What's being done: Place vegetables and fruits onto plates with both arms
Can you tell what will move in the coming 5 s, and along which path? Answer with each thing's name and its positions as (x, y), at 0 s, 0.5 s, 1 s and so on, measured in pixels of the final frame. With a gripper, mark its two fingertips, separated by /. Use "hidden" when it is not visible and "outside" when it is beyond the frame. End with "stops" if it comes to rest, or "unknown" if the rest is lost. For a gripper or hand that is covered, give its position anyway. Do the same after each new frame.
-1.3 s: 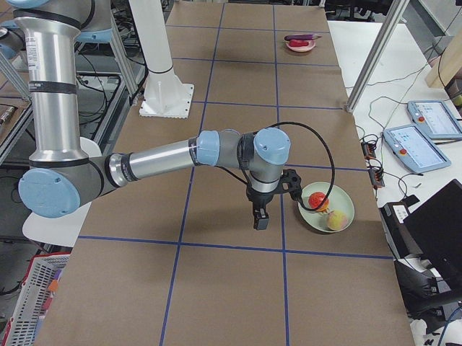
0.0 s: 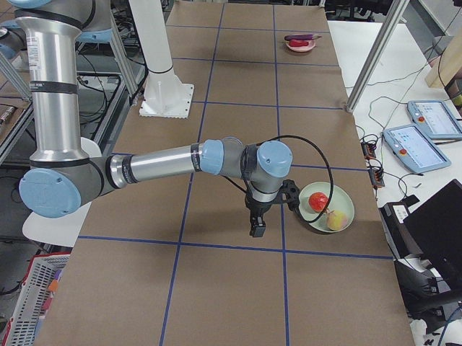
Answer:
robot's right gripper: (249, 208)/(253, 233) (249, 209)/(253, 234) (250, 210)/(254, 235) (253, 222)/(258, 247) (259, 222)/(262, 247) (259, 218)/(263, 243) (258, 218)/(261, 243) stops

